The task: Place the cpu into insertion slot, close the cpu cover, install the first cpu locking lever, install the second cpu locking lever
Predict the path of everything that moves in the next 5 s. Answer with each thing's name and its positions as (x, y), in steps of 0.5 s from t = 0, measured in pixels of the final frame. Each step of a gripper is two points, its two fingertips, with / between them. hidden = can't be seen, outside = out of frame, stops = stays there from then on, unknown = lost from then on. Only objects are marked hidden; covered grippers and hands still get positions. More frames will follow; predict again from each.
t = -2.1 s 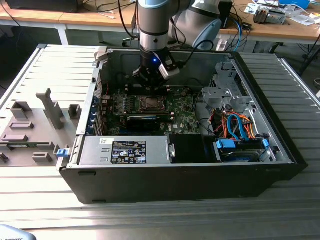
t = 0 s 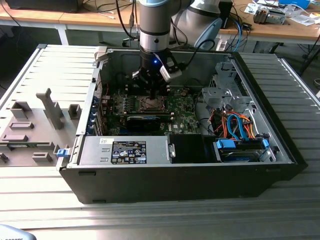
gripper: (153, 99)/(153, 99) (153, 97)/(153, 97) (153, 95)/(153, 95) (153, 95)/(153, 95) (153, 95)/(153, 95) (153, 98)/(153, 98) (154, 102)/(153, 102) (154, 105)/(154, 105) (154, 106)/(154, 106) (152, 109)/(152, 109) (149, 109)/(149, 109)

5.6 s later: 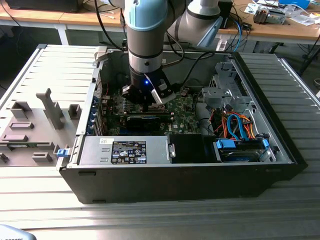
gripper: (146, 111)/(146, 111) (146, 108)/(146, 108) (146, 104)/(146, 104) (146, 105)/(146, 105) (146, 107)/(146, 107) (146, 110)/(145, 110) (145, 113)/(145, 113) (144, 114)/(144, 114) (144, 110)/(144, 110) (144, 104)/(144, 104) (145, 102)/(145, 102)

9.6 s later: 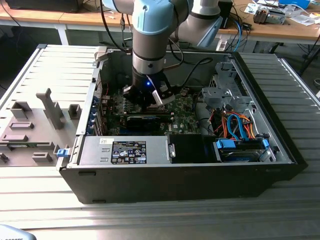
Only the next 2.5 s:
gripper: (145, 112)/(145, 112) (149, 110)/(149, 110) (151, 107)/(151, 107) (151, 103)/(151, 103) (152, 99)/(151, 99) (152, 98)/(151, 98)

